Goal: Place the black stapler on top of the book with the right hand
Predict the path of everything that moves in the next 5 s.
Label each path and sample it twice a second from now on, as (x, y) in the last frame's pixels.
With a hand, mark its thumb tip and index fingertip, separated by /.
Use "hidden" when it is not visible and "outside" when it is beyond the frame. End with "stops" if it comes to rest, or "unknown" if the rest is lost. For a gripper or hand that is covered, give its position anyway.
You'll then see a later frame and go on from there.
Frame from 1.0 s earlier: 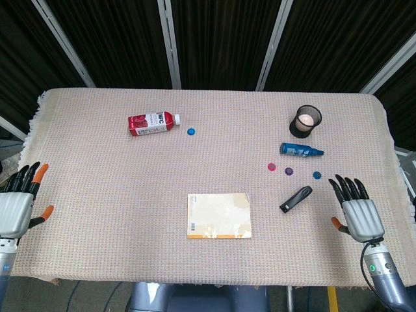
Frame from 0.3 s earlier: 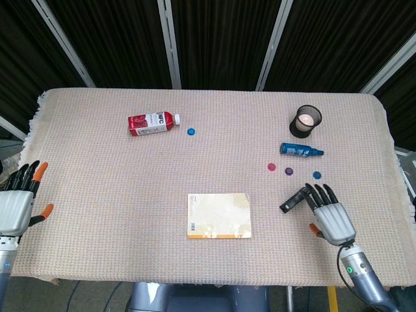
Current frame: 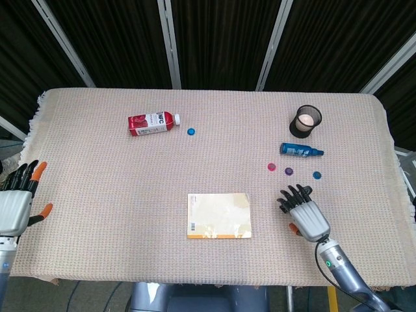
black stapler: (296, 199) (296, 199) (296, 199) (299, 202) (298, 206) (280, 216) (250, 217) (231, 217) (226, 219) stops
left robot hand: (51, 204)/(46, 162) (50, 205)/(43, 164) (51, 207)/(45, 165) (55, 207)/(50, 166) (57, 208)/(53, 167) (64, 204)/(63, 163) (63, 200)/(63, 159) (62, 200)/(61, 159) (62, 200)/(61, 160) (60, 200)/(59, 159) (58, 200)/(56, 159)
right robot hand: (290, 224)/(278, 200) (286, 221)/(273, 198) (294, 217)/(283, 196) (297, 214)/(288, 194) (295, 215)/(285, 196) (276, 225)/(264, 208) (247, 227)/(233, 212) (231, 225)/(216, 205) (237, 222)/(220, 193) (274, 214)/(261, 176) (307, 209)/(300, 166)

